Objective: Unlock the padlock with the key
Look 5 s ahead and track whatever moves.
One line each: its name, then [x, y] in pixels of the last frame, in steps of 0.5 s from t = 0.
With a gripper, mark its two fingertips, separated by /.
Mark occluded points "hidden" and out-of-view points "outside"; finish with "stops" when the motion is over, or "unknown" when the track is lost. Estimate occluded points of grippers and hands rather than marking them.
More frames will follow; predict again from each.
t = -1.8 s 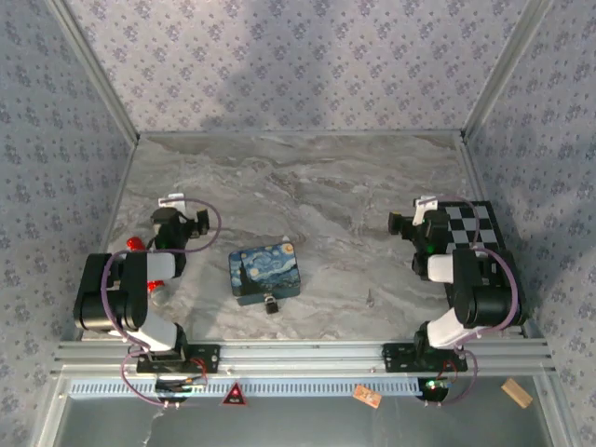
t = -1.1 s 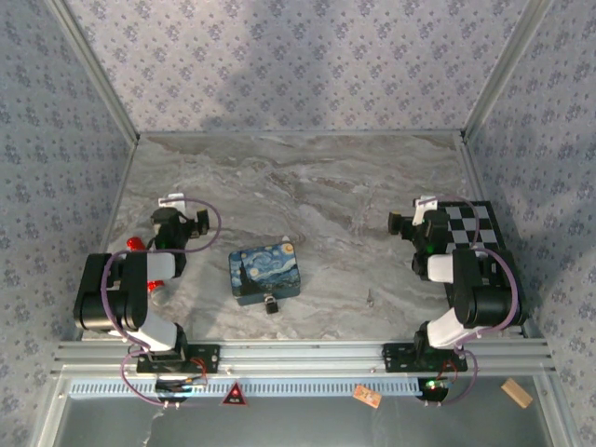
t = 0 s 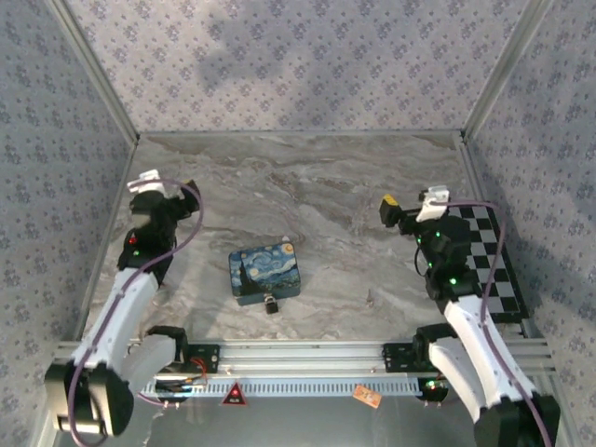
robot's left gripper: [151, 195]/[186, 183] [167, 245]/[192, 224] [219, 271]/[247, 260] [235, 264]/[265, 259] stops
robot's right gripper: [388, 195]/[424, 191] [370, 223]/[400, 225] [332, 288]/[366, 280] [374, 301]/[394, 311] [369, 295]/[379, 301] [367, 295]/[375, 299] [369, 300]/[375, 303] [370, 300]/[375, 302] [363, 303]/[372, 305] [365, 303]/[370, 304] [367, 300]/[367, 300]

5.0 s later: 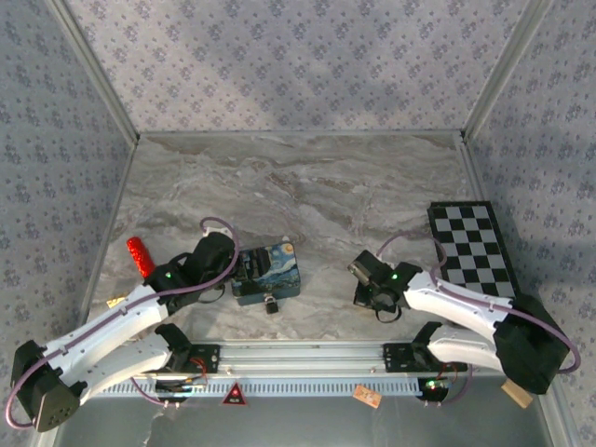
small silver keys: hidden [346, 267] [326, 269] [310, 270] [306, 267] [306, 265] [306, 264] [306, 263] [308, 259] [313, 250] [315, 243]
robot's left gripper: [235, 264]/[265, 258] [242, 255]/[272, 250] [257, 255]/[286, 257] [295, 258]/[306, 263] [302, 261]/[310, 265] [306, 264]/[307, 265] [305, 263]/[308, 265] [307, 264]/[307, 264] [288, 238]/[288, 238] [304, 239]/[304, 239] [315, 239]/[315, 239]
robot's right gripper: [367, 300]/[367, 300] [347, 274]/[348, 274] [328, 274]/[329, 274] [315, 274]/[315, 273] [309, 269]/[309, 268] [309, 267]/[309, 267] [309, 268]/[309, 267] [308, 270]/[309, 269] [320, 251]/[333, 242] [324, 234]/[331, 232] [317, 243]/[320, 238]

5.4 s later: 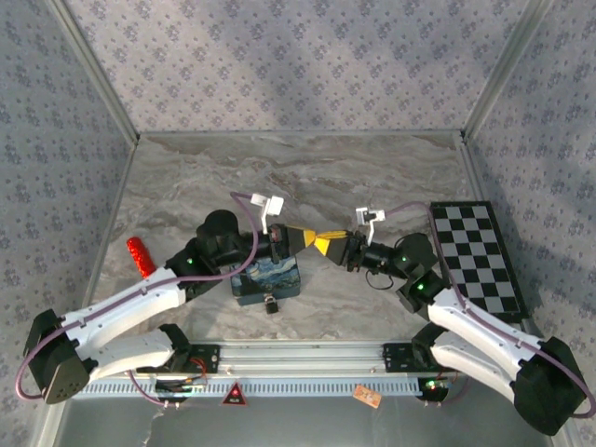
blue Starry Night tin box: [264, 273] [264, 273] [264, 273] [264, 273] [264, 273] [272, 262] [281, 241] [285, 228] stops
small silver keys: [316, 238] [314, 241] [323, 243] [340, 246] stops
robot's left gripper: [314, 235]/[314, 235] [312, 236]/[312, 236] [287, 233]/[305, 237] [232, 271]/[262, 280] [217, 296]/[251, 303] [237, 289]/[269, 294] [256, 256]/[287, 258] [268, 264]/[298, 267] [283, 268]/[306, 271] [284, 265]/[306, 266] [293, 261]/[310, 264]
robot's right gripper: [316, 241]/[317, 239] [315, 240]/[315, 240] [325, 236]/[325, 236] [344, 252]/[344, 252] stops

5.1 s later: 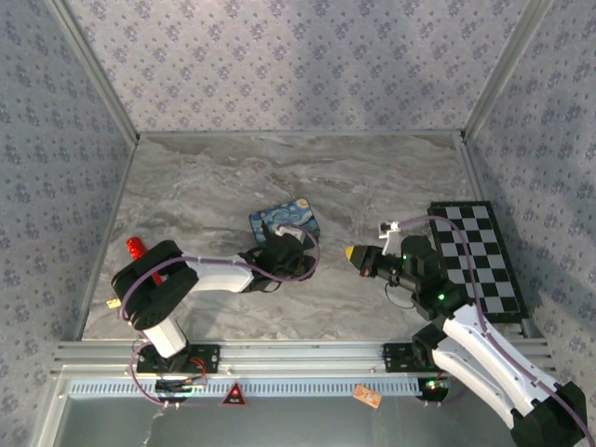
small silver keys: [345, 248] [345, 248] [345, 249] [345, 251] [341, 256] [329, 260] [316, 250] [311, 238] [310, 239] stops
robot's left gripper: [294, 261]/[311, 264] [298, 259]/[310, 261] [298, 256]/[308, 256] [302, 254]/[304, 254] [302, 253]/[302, 253] [300, 246]/[300, 246] [298, 240]/[298, 240] [297, 239]/[297, 239] [295, 236]/[295, 236] stops
robot's right gripper: [348, 250]/[348, 250] [348, 250]/[348, 250] [348, 252]/[348, 252] [348, 253]/[348, 253] [346, 257]/[346, 257] [329, 266]/[329, 266] [323, 252]/[323, 252] [315, 239]/[315, 239] [314, 240]/[314, 240] [311, 242]/[311, 242] [309, 241]/[310, 241]

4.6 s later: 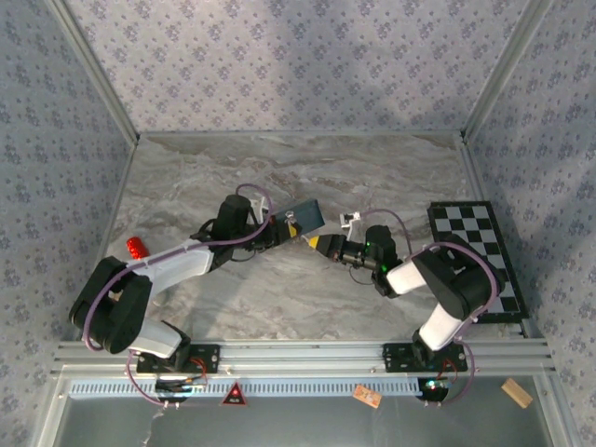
blue Starry Night tin box: [293, 223] [294, 223] [294, 223] [294, 223] [295, 223] [296, 222] [301, 220] [305, 218] stops

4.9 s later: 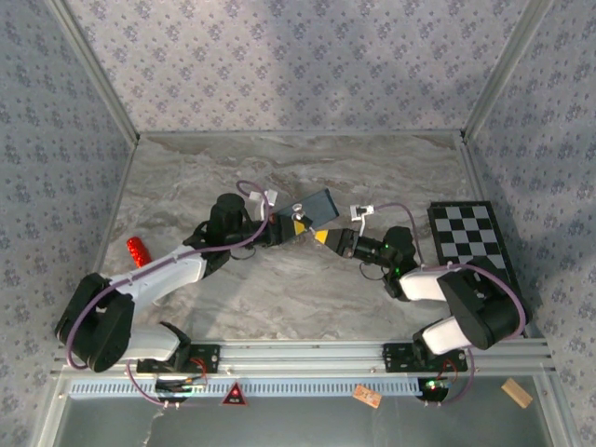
blue Starry Night tin box: [306, 213] [308, 216] [308, 216] [308, 217] [308, 217] [309, 217] [311, 214] [312, 213] [310, 218] [300, 224] [286, 224]
small silver keys: [314, 233] [315, 236] [316, 237] [316, 237] [317, 237] [317, 237] [319, 236] [321, 236] [321, 237] [323, 234] [328, 226]
robot's left gripper: [302, 229]/[302, 229] [303, 233]/[303, 233] [305, 233]/[305, 233] [307, 234]/[307, 234] [305, 234]/[305, 234] [306, 235]/[306, 235] [306, 234]/[306, 234] [310, 233]/[310, 233] [308, 241]/[308, 241] [311, 242]/[311, 242] [293, 242]/[294, 242]
robot's right gripper: [316, 234]/[316, 234] [318, 237]/[318, 237] [320, 238]/[320, 238] [322, 238]/[322, 238] [319, 238]/[319, 238] [321, 238]/[321, 238] [316, 241]/[316, 241] [322, 236]/[323, 236] [322, 242]/[322, 242] [323, 233]/[323, 233] [335, 226]/[335, 226]

